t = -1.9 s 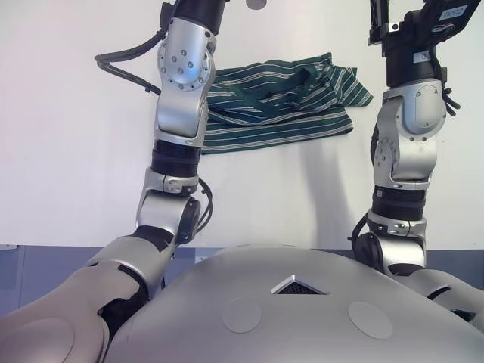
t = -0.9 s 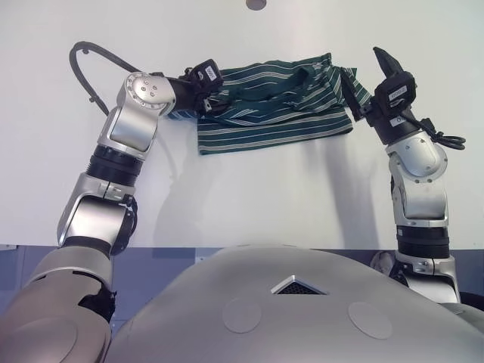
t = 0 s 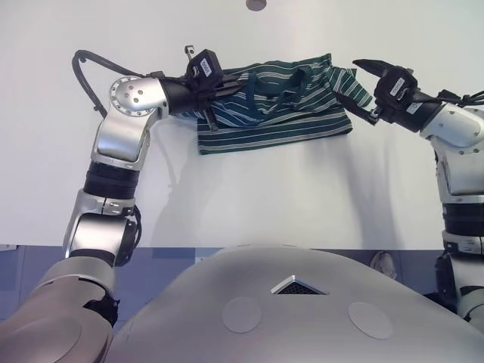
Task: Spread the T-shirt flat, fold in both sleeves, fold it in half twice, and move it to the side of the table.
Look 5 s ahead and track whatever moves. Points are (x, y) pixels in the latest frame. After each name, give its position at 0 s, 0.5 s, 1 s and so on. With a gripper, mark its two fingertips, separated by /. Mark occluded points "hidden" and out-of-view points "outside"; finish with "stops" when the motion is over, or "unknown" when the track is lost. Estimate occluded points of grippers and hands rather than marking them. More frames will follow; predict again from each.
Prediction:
green striped T-shirt: (270, 104) (271, 104) (271, 104) (273, 103) (279, 60) (276, 57) (270, 68) (269, 71) (263, 77) (261, 88) (261, 127)
left gripper: (241, 77)/(246, 85) (254, 121)/(256, 130) (261, 129)/(263, 135) (259, 114)/(260, 121) outside outside outside outside (206, 122)/(212, 141) (205, 139)/(212, 157) (204, 192)/(203, 211)
right gripper: (352, 61)/(334, 92) (333, 48)/(329, 79) (309, 55)/(309, 72) (319, 46)/(319, 52) outside outside outside (326, 26)/(305, 28) (342, 124)/(330, 137) (337, 111)/(327, 127) (335, 160)/(332, 178)

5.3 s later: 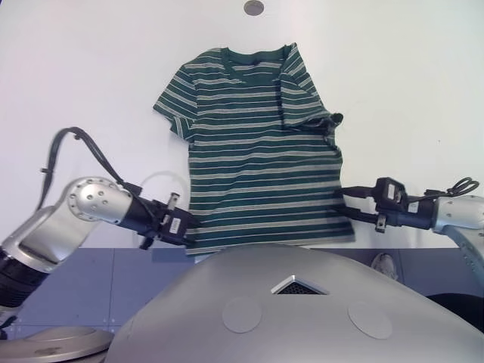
green striped T-shirt: (260, 150) (256, 149) (252, 148) (252, 148) (253, 147) (253, 147) (253, 147) (260, 141) stops
left gripper: (203, 225)/(197, 244) (207, 208)/(202, 228) (212, 192)/(207, 213) (214, 189)/(210, 209) (216, 190)/(213, 208) (218, 193)/(215, 209) (218, 192)/(215, 209) (222, 178)/(220, 190) (218, 178)/(211, 204) (221, 74)/(236, 105) (182, 19)/(217, 35)
right gripper: (334, 190)/(335, 209) (313, 151)/(308, 169) (292, 112)/(280, 129) (289, 107)/(278, 123) (290, 110)/(281, 125) (292, 115)/(284, 126) (297, 107)/(295, 110) (369, 76)/(358, 81) (395, 64)/(359, 76) (335, 117)/(308, 145) (320, 97)/(292, 134)

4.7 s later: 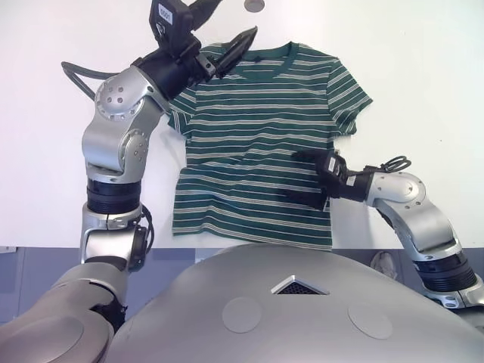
green striped T-shirt: (258, 141) (263, 143) (266, 144) (266, 144) (267, 144) (268, 144) (270, 145) stops
left gripper: (225, 0)/(257, 26) (154, 32)/(190, 40) (103, 81)/(145, 79) (147, 99)/(172, 96) (160, 96)/(164, 95) (165, 76)/(170, 74) (211, 78)/(216, 78) (236, 51)/(256, 57) (204, 9)/(238, 10) (199, 0)/(233, 0) (196, 0)/(228, 0)
right gripper: (291, 155)/(278, 191) (338, 58)/(301, 96) (345, 38)/(299, 73) (348, 38)/(301, 73) (346, 40)/(300, 74) (348, 37)/(301, 70) (339, 41)/(293, 73) (347, 35)/(300, 66) (389, 84)/(355, 81) (379, 93)/(359, 85) (371, 92)/(365, 90)

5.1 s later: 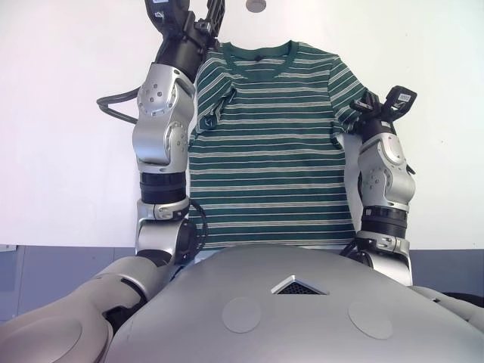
green striped T-shirt: (271, 146) (270, 147) (268, 148) (266, 148) (265, 148) (265, 149) (265, 149) (267, 149) (271, 146) (279, 136) (281, 129)
left gripper: (195, 0)/(226, 0) (197, 0)/(228, 0) (197, 0)/(228, 0) (197, 0)/(228, 0) (198, 0)/(229, 0) (199, 0)/(229, 0) (200, 0)/(229, 0) (201, 0)/(230, 0) (202, 0)/(231, 0) (204, 0)/(233, 0) (207, 0)/(237, 0)
right gripper: (371, 92)/(367, 91) (346, 61)/(342, 59) (316, 64)/(311, 63) (296, 57)/(291, 57) (290, 48)/(285, 47) (293, 53)/(287, 53) (301, 54)/(290, 55) (309, 59)/(294, 63) (315, 71)/(302, 80) (317, 50)/(306, 59) (319, 13)/(306, 21)

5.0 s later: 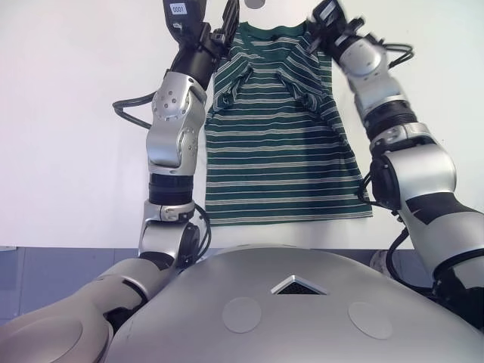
left gripper: (207, 0)/(237, 0) (205, 48)/(219, 98) (199, 194)/(196, 227) (233, 192)/(228, 222) (225, 207)/(225, 216) (217, 182)/(217, 187) (205, 169)/(205, 174) (193, 186)/(191, 197) (229, 203)/(226, 213) (178, 197)/(177, 207) (213, 206)/(211, 214)
right gripper: (319, 13)/(306, 21) (356, 88)/(343, 105) (382, 208)/(377, 226) (364, 198)/(361, 216) (351, 198)/(350, 202) (349, 181)/(349, 184) (348, 168)/(348, 172) (346, 177)/(346, 181) (345, 177)/(345, 181) (339, 184)/(339, 188) (338, 184)/(338, 188)

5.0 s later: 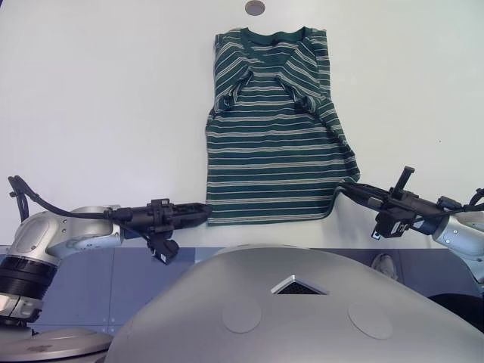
green striped T-shirt: (277, 130) (277, 130) (278, 131) (272, 160) (275, 132) (275, 109) (269, 101) (270, 102) (279, 114) (311, 158) (324, 160)
left gripper: (213, 206)/(211, 214) (213, 212)/(213, 217) (216, 200)/(216, 205) (203, 241)/(201, 247) (218, 123)/(217, 129) (212, 54)/(211, 59) (195, 41)/(199, 46) (140, 0)/(163, 0) outside outside (270, 36)/(284, 63)
right gripper: (338, 184)/(338, 188) (336, 186)/(336, 190) (340, 191)/(340, 195) (349, 250)/(349, 255) (375, 142)/(375, 147) (359, 78)/(357, 83) (343, 52)/(338, 59) (361, 27)/(341, 39) (238, 132)/(237, 148) (310, 190)/(317, 209) (335, 159)/(337, 184)

